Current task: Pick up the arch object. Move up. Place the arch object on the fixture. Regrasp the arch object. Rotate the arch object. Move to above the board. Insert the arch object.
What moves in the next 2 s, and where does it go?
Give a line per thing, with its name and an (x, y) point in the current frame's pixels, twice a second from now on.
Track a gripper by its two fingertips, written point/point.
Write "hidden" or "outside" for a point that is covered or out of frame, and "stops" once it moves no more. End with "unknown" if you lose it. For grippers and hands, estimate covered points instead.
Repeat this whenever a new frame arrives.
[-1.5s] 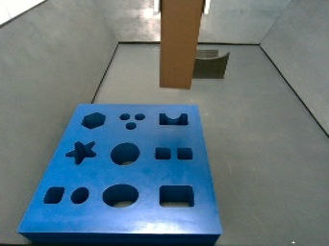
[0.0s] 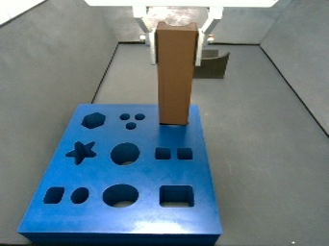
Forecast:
brown arch block: (175, 75) (178, 74) (177, 79) (176, 84) (175, 88)
gripper: (191, 63)/(164, 63) (194, 61)/(168, 61) (192, 67)/(166, 67) (190, 70)/(165, 69) (190, 76)/(165, 75)

